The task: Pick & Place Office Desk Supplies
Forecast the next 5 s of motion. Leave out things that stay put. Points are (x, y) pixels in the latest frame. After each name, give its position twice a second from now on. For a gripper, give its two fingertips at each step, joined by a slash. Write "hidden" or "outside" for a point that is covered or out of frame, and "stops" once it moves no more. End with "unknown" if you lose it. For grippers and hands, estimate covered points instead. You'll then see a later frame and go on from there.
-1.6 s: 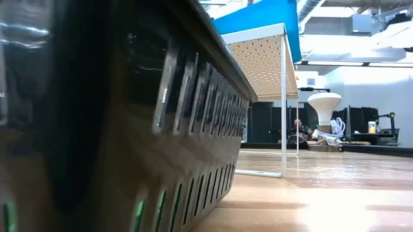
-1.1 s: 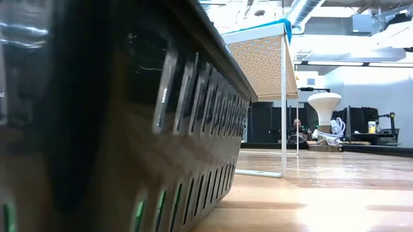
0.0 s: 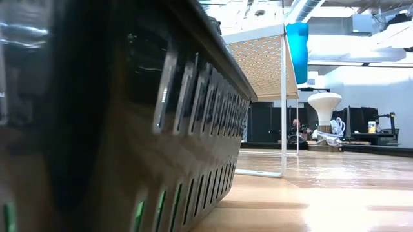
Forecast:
black slotted basket: (116, 116) (116, 116) (116, 116) (116, 116) (116, 116) (116, 116) (116, 116) (116, 116) (106, 113) (55, 34) (42, 13)
robot's left gripper: (201, 83)/(201, 83) (200, 83)/(206, 80) (198, 74)/(208, 66) (164, 26)/(168, 14) outside outside (1, 105)/(20, 79) outside/(2, 71) outside outside (15, 15)/(15, 15)

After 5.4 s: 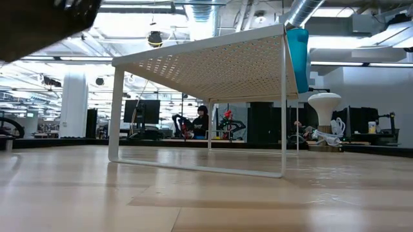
black slotted basket: (40, 23) (31, 77) (56, 130) (56, 132) (56, 133) (56, 133) (56, 133) (60, 131) (66, 128) (63, 72) (90, 16)

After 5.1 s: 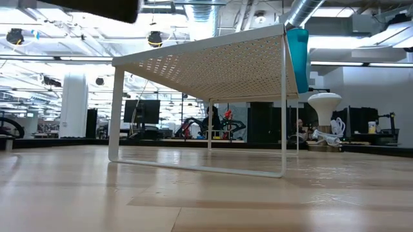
black slotted basket: (97, 6) (165, 17) (167, 22) (168, 28) stops
robot's left gripper: outside outside (123, 19)/(123, 19) (130, 34)/(130, 34) (128, 33)/(127, 33) (141, 20)/(132, 18) outside outside outside outside outside

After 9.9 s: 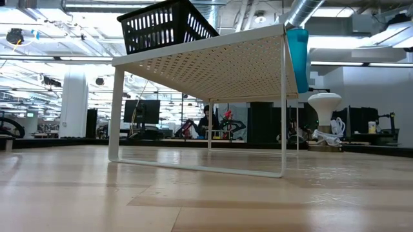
yellow slotted basket: hidden (262, 3) (257, 6) (253, 8) (276, 3) (269, 9) (267, 3) (270, 1) (294, 5) (320, 11) (308, 13)

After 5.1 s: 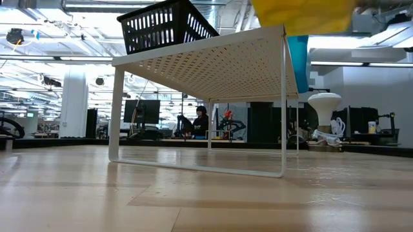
yellow slotted basket: (303, 14) (293, 14) (264, 16) (260, 18) (257, 20) (255, 21) (249, 22) (245, 22) stops
robot's right gripper: outside outside outside (300, 5)/(300, 5) (300, 10)/(296, 10) (299, 11)/(287, 12) (293, 22)/(282, 22) (286, 3)/(275, 4) outside outside outside

